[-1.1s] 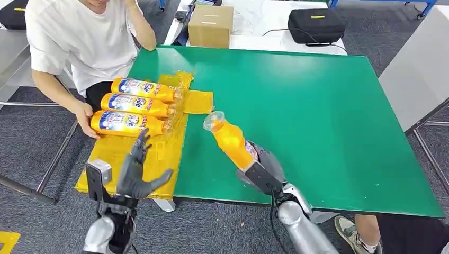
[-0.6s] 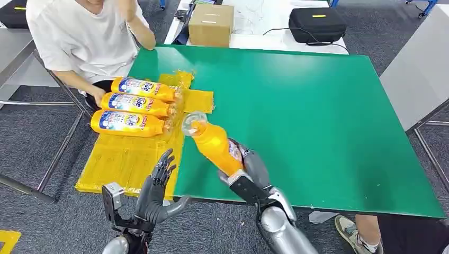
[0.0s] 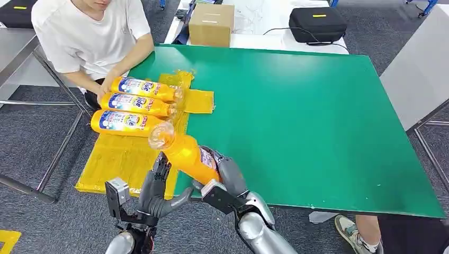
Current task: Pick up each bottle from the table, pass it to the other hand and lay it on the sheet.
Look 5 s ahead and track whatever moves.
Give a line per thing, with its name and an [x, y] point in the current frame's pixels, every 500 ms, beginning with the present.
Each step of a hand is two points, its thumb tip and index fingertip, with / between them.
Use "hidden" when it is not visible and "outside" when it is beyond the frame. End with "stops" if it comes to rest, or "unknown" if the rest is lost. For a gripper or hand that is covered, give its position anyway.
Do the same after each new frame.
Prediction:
orange detergent bottle: [187, 156] [177, 163] [165, 171] [160, 172] [154, 171] [155, 138] [151, 128] [143, 135] [138, 143] [137, 147] [139, 147]
left robot hand: [192, 189]/[166, 151] [191, 186]/[168, 148] [190, 184]/[175, 141] [186, 184]/[175, 144] [180, 187]/[170, 152] [173, 154]/[154, 124] [160, 143]/[151, 115] [148, 148]/[154, 120] [143, 155]/[154, 130] [142, 158]/[155, 132] [146, 161]/[159, 130]
right robot hand: [195, 182]/[199, 146] [187, 189]/[190, 151] [174, 199]/[176, 156] [168, 201]/[171, 154] [163, 203]/[165, 151] [179, 199]/[179, 144] [187, 198]/[186, 142] [195, 198]/[192, 143] [208, 197]/[204, 143] [210, 194]/[206, 142] [212, 191]/[209, 139]

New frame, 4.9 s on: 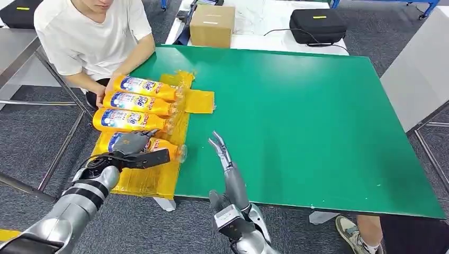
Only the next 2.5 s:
orange detergent bottle: [138, 147] [141, 148] [149, 153] stops
left robot hand: [144, 159]/[159, 130] [153, 166]/[161, 130] [172, 173]/[172, 127] [172, 170]/[159, 122] [170, 162]/[143, 119] [175, 169]/[145, 127]
right robot hand: [212, 192]/[208, 140] [214, 190]/[211, 138] [219, 193]/[221, 139] [229, 194]/[253, 140] [258, 181]/[315, 137] [279, 166]/[334, 141]
human hand on the left: [107, 93]/[103, 107] [107, 93]/[104, 107] [106, 93]/[103, 107] [106, 91]/[103, 104] [122, 75]/[122, 83] [157, 42]/[168, 38]
human hand on the right: outside outside outside outside [438, 198]/[411, 195] [428, 196]/[404, 195]

